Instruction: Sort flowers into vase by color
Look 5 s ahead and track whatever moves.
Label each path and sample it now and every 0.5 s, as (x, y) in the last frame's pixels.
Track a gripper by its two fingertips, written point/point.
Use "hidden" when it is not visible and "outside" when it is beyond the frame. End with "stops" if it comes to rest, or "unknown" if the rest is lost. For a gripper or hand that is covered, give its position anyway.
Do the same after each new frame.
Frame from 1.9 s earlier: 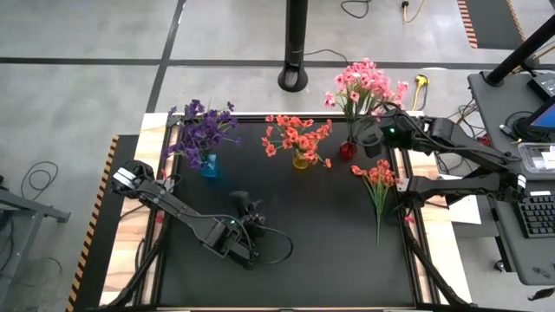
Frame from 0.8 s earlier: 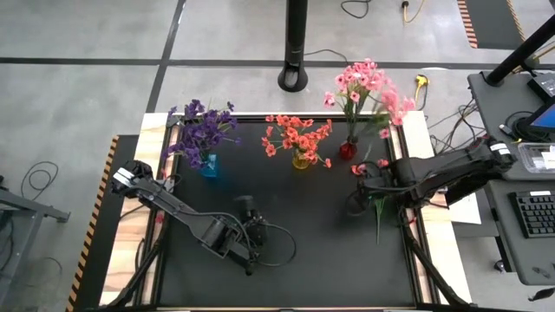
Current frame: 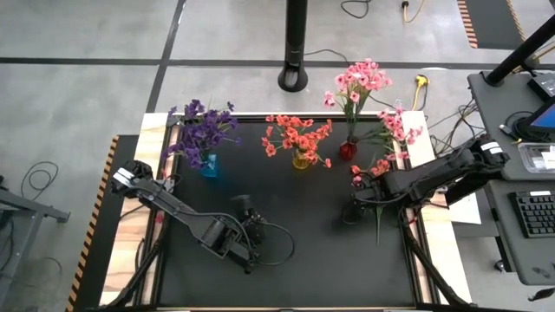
orange flower bunch: (376, 191) (375, 190) (367, 191) (355, 196) (350, 202) (349, 205) (346, 208) (336, 213) (326, 207) (322, 175) (318, 143)
pink flower bunch: (387, 136) (384, 139) (380, 142) (377, 144) stops
right gripper: (368, 206)/(381, 198) (367, 208)/(380, 202) (364, 210)/(375, 204) (360, 211)/(367, 207) (358, 213)/(363, 209) (359, 215)/(362, 211) (356, 216)/(359, 213) (343, 219)/(346, 216) (330, 212)/(332, 209) (326, 186)/(328, 183) (322, 160)/(324, 158)

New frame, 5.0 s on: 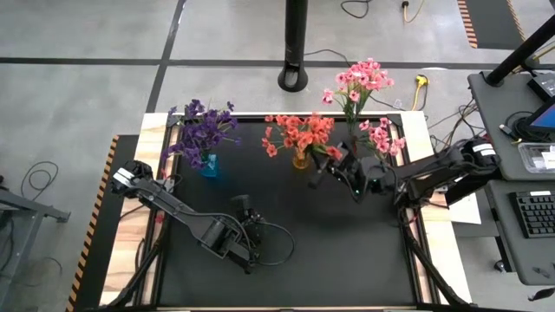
orange flower bunch: (318, 143) (318, 129) (317, 126) (315, 125) (312, 124) (309, 125) (303, 129) (298, 134) (296, 136) stops
left gripper: (251, 207)/(254, 209) (251, 207)/(254, 209) (251, 207)/(254, 209) (251, 207)/(254, 209) (251, 207)/(254, 209) (251, 207)/(254, 209) (251, 207)/(254, 209) (251, 207)/(254, 209) (251, 207)/(254, 209) (249, 216)/(251, 221) (242, 239)/(243, 251)
right gripper: (322, 160)/(324, 158) (316, 150)/(319, 148) (314, 147)/(317, 144) (313, 145)/(315, 143) (311, 145)/(313, 142) (308, 144)/(313, 140) (303, 144)/(316, 132) (303, 149)/(316, 131) (301, 152)/(315, 134) (303, 165)/(317, 146) (312, 193)/(324, 169)

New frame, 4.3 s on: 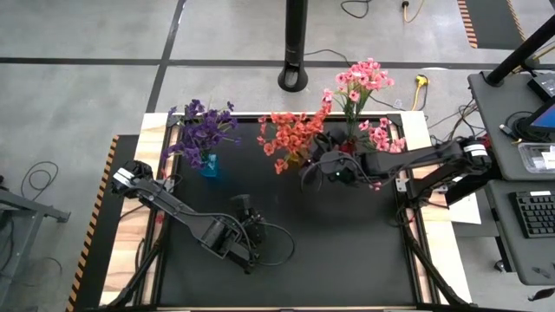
left gripper: (251, 207)/(254, 209) (245, 230)/(246, 239) (238, 253)/(238, 269) (231, 276)/(230, 299) (233, 285)/(228, 305) (236, 289)/(229, 306) (236, 268)/(233, 286) (225, 257)/(213, 271) (210, 247)/(194, 257) (206, 230)/(196, 241) (208, 215)/(202, 228)
right gripper: (299, 154)/(315, 136) (308, 182)/(321, 160) (318, 209)/(328, 183) (327, 237)/(335, 207) (341, 237)/(349, 208) (353, 236)/(362, 206) (364, 232)/(373, 195) (383, 226)/(379, 187) (383, 213)/(380, 183) (384, 202)/(380, 176) (379, 203)/(378, 178)

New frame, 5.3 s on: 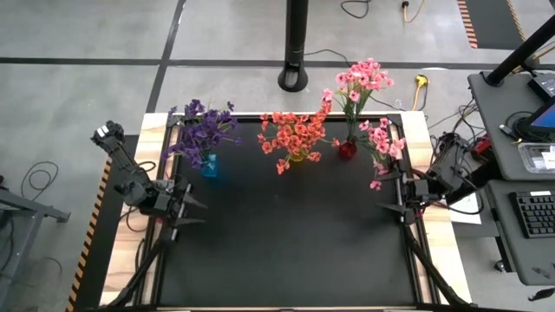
right gripper: (375, 205)/(376, 179) (374, 203)/(376, 179) (370, 201)/(374, 177) (366, 197)/(370, 175) stops

